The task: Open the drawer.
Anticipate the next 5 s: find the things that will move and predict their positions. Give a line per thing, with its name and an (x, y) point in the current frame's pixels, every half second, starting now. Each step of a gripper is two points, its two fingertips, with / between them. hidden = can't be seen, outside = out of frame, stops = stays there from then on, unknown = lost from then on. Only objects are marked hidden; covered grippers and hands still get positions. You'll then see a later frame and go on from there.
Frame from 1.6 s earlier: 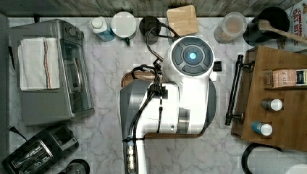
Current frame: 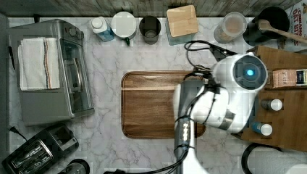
wooden drawer with black handle: (276, 98) (276, 98) (276, 98) (276, 98) (276, 98) (276, 98) (276, 98) (276, 98) (276, 98) (275, 97) (263, 95)
gripper: (223, 81)/(200, 73) (244, 88)/(224, 77) (245, 84)/(224, 75) (247, 82)/(226, 75) (249, 87)/(228, 81) (244, 89)/(224, 83) (241, 87)/(221, 82) (239, 89)/(219, 84) (238, 91)/(219, 86) (236, 93)/(217, 88) (224, 90)/(205, 85)

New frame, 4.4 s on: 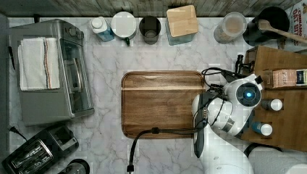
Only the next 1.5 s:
wooden drawer with black handle: (276, 98) (267, 96) (245, 92) (228, 89)
gripper: (236, 93)/(217, 88) (228, 90)/(209, 86) (204, 86)/(186, 80) (188, 84)/(170, 79)

